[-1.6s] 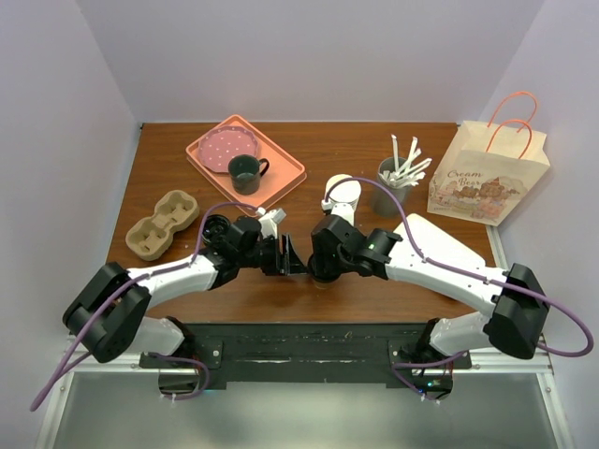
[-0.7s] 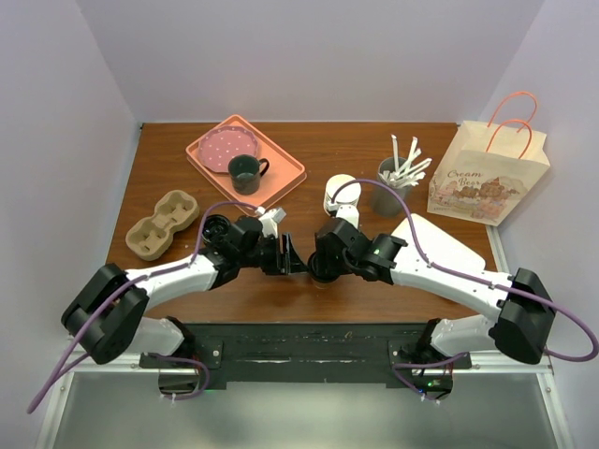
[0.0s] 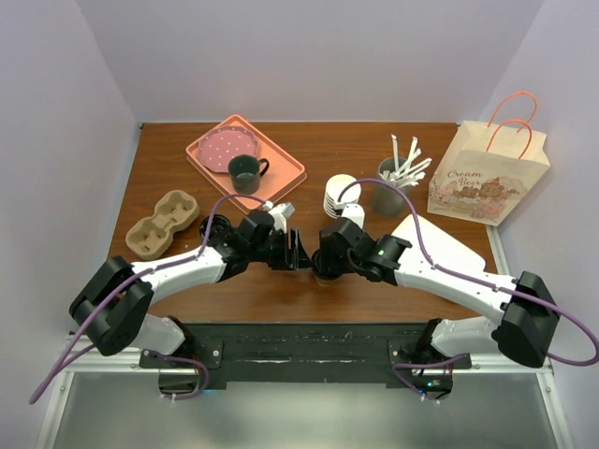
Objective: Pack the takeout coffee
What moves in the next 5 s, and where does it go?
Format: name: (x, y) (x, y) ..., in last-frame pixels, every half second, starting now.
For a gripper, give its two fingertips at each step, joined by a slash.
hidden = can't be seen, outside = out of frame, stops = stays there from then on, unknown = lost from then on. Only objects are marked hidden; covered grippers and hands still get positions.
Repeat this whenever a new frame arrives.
paper coffee cup with black lid: (327, 268) (327, 268) (328, 269) (333, 269) (360, 268) (372, 268) stops
paper bag with orange handles: (487, 173) (487, 173) (487, 173) (487, 173) (487, 173) (487, 173) (487, 173) (487, 173) (487, 173) (485, 171) (477, 144)
robot's left gripper: (299, 264)/(311, 264) (284, 234)/(303, 236) (261, 238)/(283, 239) (255, 239)/(278, 240) (253, 242)/(276, 244) (252, 242)/(276, 244) (245, 240)/(275, 243) (243, 240)/(273, 243) (243, 241)/(272, 245) (243, 235)/(271, 239) (241, 224)/(269, 226)
robot's right gripper: (321, 264)/(341, 262) (317, 260)/(344, 257) (316, 262)/(344, 258) (325, 263)/(348, 261) (373, 264)/(394, 267) (370, 254)/(395, 259) (423, 153)/(448, 160) (459, 135)/(483, 141) (457, 136)/(482, 141) (472, 129)/(473, 129) (476, 105)/(476, 105)

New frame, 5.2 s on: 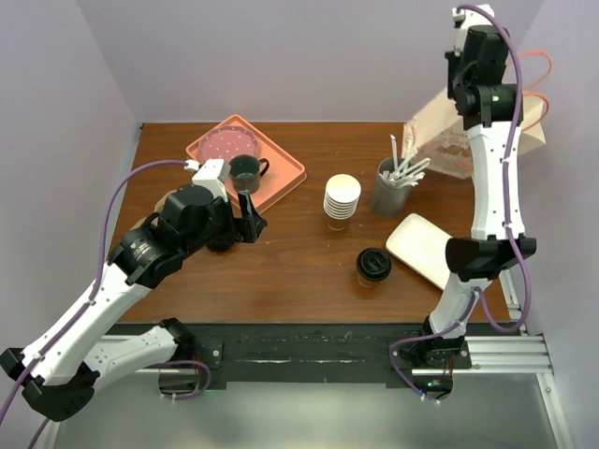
paper bag with orange handles: (474, 130) (364, 100) (276, 203) (264, 269) (272, 272) (267, 268) (255, 278) (253, 277) (260, 265) (277, 240) (293, 245)
robot's left gripper: (234, 220)/(264, 222) (211, 218)/(243, 214) (154, 202)/(188, 191) (161, 225)/(193, 217) (218, 248)/(245, 243) (227, 243)/(252, 236) (212, 240)/(240, 231) (213, 239)/(241, 230) (218, 240)/(244, 232) (220, 251)/(246, 245) (198, 217)/(228, 207)
robot's right gripper: (465, 80)/(465, 80) (374, 54)/(374, 54) (278, 153)/(278, 153) (263, 243)/(264, 239) (271, 273)/(275, 260) (289, 265)/(300, 248) (289, 263)/(306, 253) (282, 261)/(301, 253) (287, 234)/(287, 234) (307, 219)/(307, 219) (299, 212)/(299, 212)

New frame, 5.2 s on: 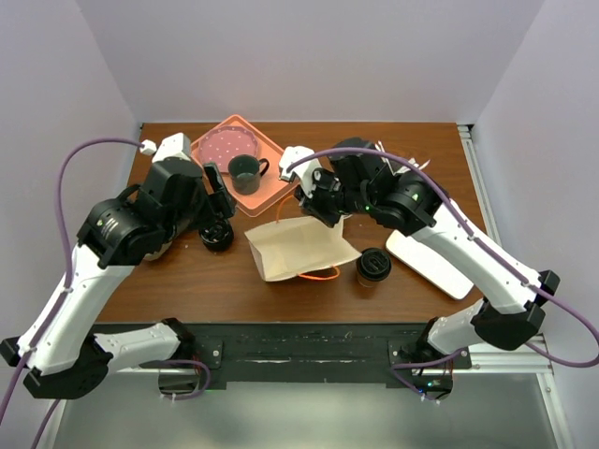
paper bag with orange handles: (301, 248) (296, 239) (291, 230) stops
robot's left gripper: (202, 210)/(233, 201) (224, 211)/(254, 206) (226, 216)/(256, 212) (190, 202)/(222, 189) (155, 210)/(179, 191) (142, 215)/(161, 201) (149, 221)/(166, 209) (153, 224)/(168, 213) stops
robot's right gripper: (303, 209)/(303, 209) (297, 209)/(305, 195) (294, 187)/(317, 167) (307, 174)/(335, 163) (326, 181)/(345, 175) (328, 194)/(347, 188) (324, 199)/(343, 193) (324, 202)/(343, 195) stops

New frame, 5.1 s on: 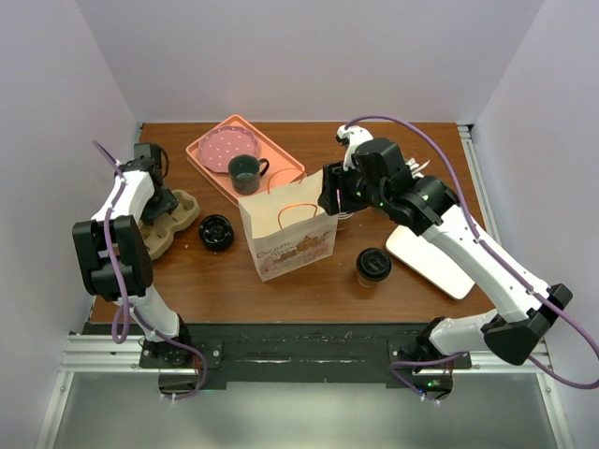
brown pulp cup carrier: (164, 224) (164, 224) (165, 223) (164, 223) (162, 220) (159, 213) (168, 189) (190, 160) (211, 143) (214, 143) (244, 159)
robot's left gripper: (150, 224)/(166, 214) (153, 224)/(167, 215) (154, 224)/(166, 215) (154, 227)/(167, 217) (155, 226)/(165, 218) (147, 218)/(157, 211) (137, 200)/(149, 192) (183, 159)/(193, 151) (201, 148)/(205, 137) (208, 155)/(208, 143) (234, 170)/(235, 159)
robot's right gripper: (320, 201)/(339, 195) (319, 199)/(338, 194) (319, 199)/(338, 194) (319, 199)/(338, 194) (321, 199)/(339, 194) (322, 199)/(341, 194) (328, 195)/(348, 190) (331, 185)/(350, 180) (323, 190)/(341, 184) (318, 194)/(334, 188) (321, 192)/(324, 192)

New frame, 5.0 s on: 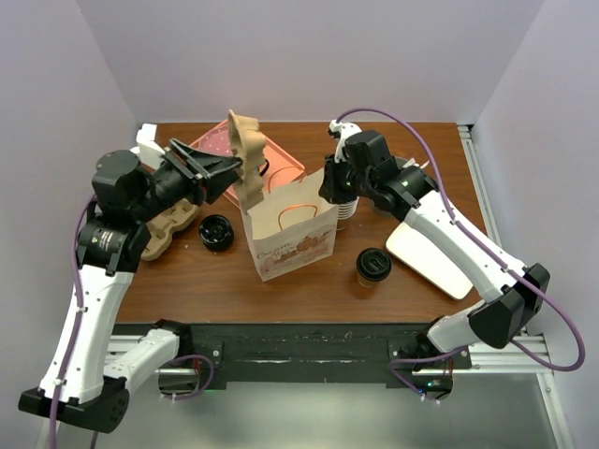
paper bag with orange handles: (290, 229) (288, 229) (289, 230) (286, 231) (279, 233) (273, 236) stops
brown pulp cup carrier: (247, 160) (266, 173) (269, 182) (267, 190) (263, 198) (263, 203) (267, 208) (270, 214) stops
robot's left gripper: (238, 171)/(239, 160) (258, 184)/(260, 173) (260, 192)/(262, 182) (257, 200)/(262, 190) (252, 202)/(261, 195) (250, 207)/(262, 201) (263, 211)/(277, 207) (262, 216)/(275, 213) stops
robot's right gripper: (321, 192)/(323, 192) (319, 194)/(320, 194) (317, 195)/(319, 195) (318, 196)/(320, 196) (316, 201)/(316, 201) (312, 204)/(312, 204) (313, 204)/(313, 204) (311, 202)/(321, 198) (323, 196)/(330, 191) (310, 216)/(315, 211) (313, 208)/(313, 208)

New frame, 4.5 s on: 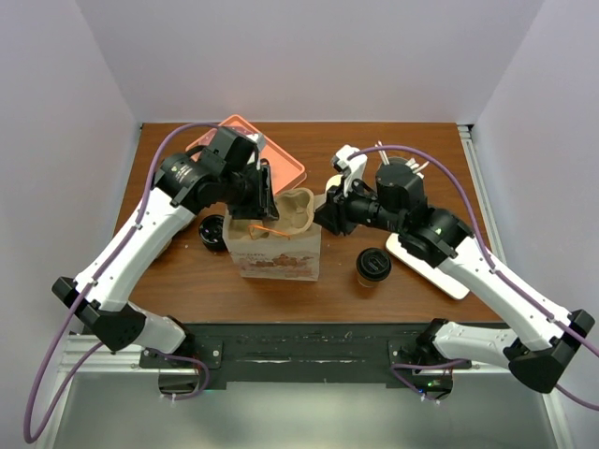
robot's left gripper: (263, 216)/(276, 216) (265, 216)/(277, 215) (265, 217)/(278, 216) (266, 211)/(279, 210) (264, 206)/(277, 206) (264, 206)/(277, 206) (264, 206)/(278, 206) (264, 203)/(277, 203) (261, 205)/(274, 205) stops
robot's right gripper: (311, 216)/(315, 212) (313, 208)/(313, 208) (320, 191)/(320, 191) (309, 178)/(316, 173) (323, 194)/(337, 191) (316, 209)/(328, 207) (314, 212)/(325, 211) (318, 212)/(318, 212) (320, 205)/(327, 205) (312, 192)/(321, 194) (316, 193)/(320, 194)

